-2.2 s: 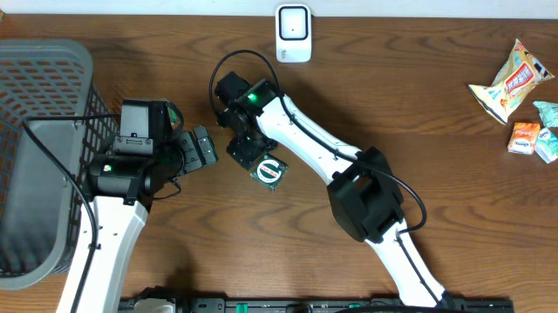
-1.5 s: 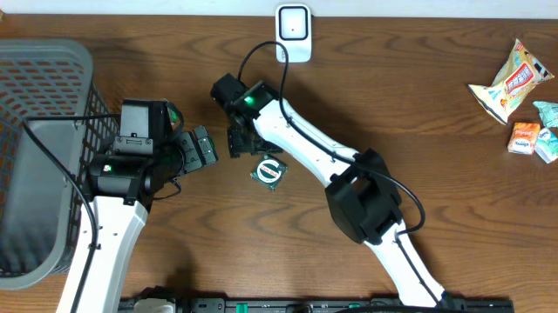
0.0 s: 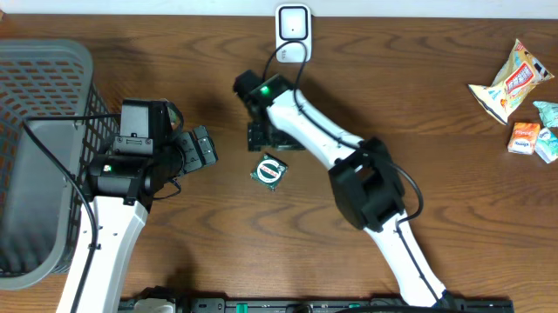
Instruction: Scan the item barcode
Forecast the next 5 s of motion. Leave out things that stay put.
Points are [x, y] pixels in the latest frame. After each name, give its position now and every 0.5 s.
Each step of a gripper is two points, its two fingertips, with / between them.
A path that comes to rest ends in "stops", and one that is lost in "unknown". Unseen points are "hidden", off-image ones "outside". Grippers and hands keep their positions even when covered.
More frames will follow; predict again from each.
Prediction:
small green Zam-Buk box: [269, 172] [269, 172] [273, 173] [281, 175] stops
right gripper: [256, 150]/[296, 149] [254, 159]/[293, 157] [257, 170]/[295, 168] [266, 176]/[307, 173] [267, 179]/[307, 175] [263, 182]/[298, 175] [263, 181]/[299, 172] [264, 181]/[300, 169] [265, 182]/[302, 169] [266, 186]/[304, 173] [267, 188]/[305, 173]

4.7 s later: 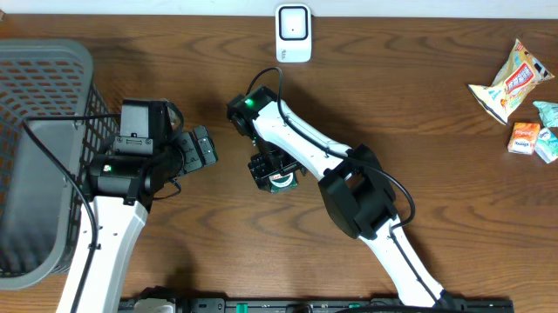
right gripper: [267, 188]/[304, 175] [268, 189]/[305, 172] [269, 183]/[304, 165] [276, 178]/[312, 162] [304, 179]/[340, 162] [297, 180]/[334, 163] [282, 180]/[321, 165] [279, 181]/[316, 166] [278, 180]/[315, 166] [275, 183]/[310, 167] [274, 180]/[305, 164]

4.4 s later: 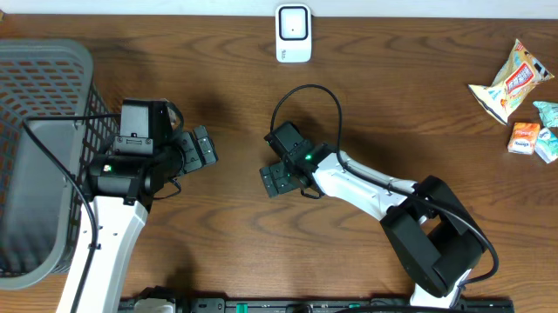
small green Zam-Buk box: hidden [282, 176] [286, 175] [291, 173] [292, 173] [292, 173] [292, 173] [295, 175] [296, 175] [287, 173] [287, 173]
right gripper: [276, 183]/[311, 168] [274, 180]/[306, 165] [277, 178]/[305, 161] [284, 177]/[307, 157] [274, 175]/[307, 160] [271, 171]/[313, 171] [272, 166]/[314, 177] [278, 170]/[312, 180] [282, 175]/[310, 174] [269, 165]/[277, 163] [279, 170]/[288, 167]

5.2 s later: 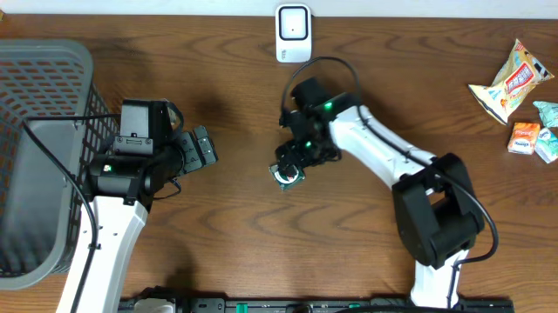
small green Zam-Buk box: [287, 173] [287, 173] hidden [282, 172] [278, 165] [281, 148] [286, 137] [287, 137] [286, 138] [289, 154] hidden
right gripper: [283, 172]/[293, 169] [279, 179]/[302, 166] [284, 179]/[296, 170] [280, 179]/[290, 171] [277, 172]/[280, 164] [281, 155]/[282, 147] [285, 144]/[288, 137] [286, 144]/[288, 137] [286, 146]/[288, 139] [294, 163]/[300, 154] [304, 164]/[321, 156]

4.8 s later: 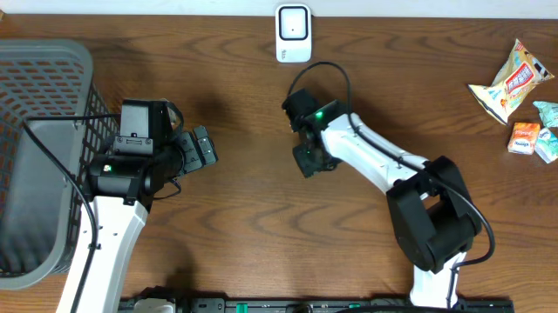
small green Zam-Buk box: hidden [314, 161] [314, 161] [313, 161] [313, 161] [313, 162] [313, 164] [309, 157] hidden hidden [293, 83]
right gripper: [307, 165]/[317, 157] [299, 162]/[325, 153] [284, 150]/[330, 148] [292, 147]/[331, 160] [299, 146]/[332, 171] [302, 152]/[330, 175] [305, 157]/[320, 170] [303, 150]/[317, 163] [296, 112]/[317, 107] [290, 71]/[322, 48] [290, 60]/[329, 34]

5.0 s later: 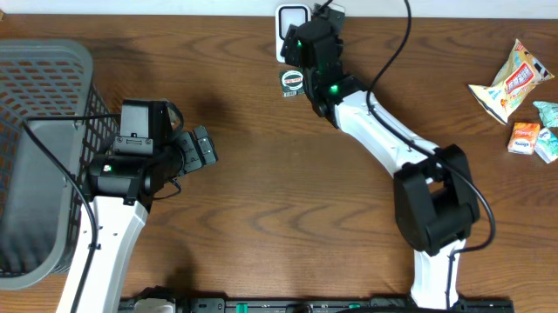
right gripper: [290, 59]/[330, 33] [281, 58]/[323, 48] [300, 42]/[344, 44] [289, 56]/[331, 49] [279, 85]/[318, 76] [282, 87]/[314, 79] [286, 85]/[308, 79] [282, 74]/[303, 69] [296, 24]/[317, 23] [294, 23]/[315, 21] [292, 26]/[313, 24]

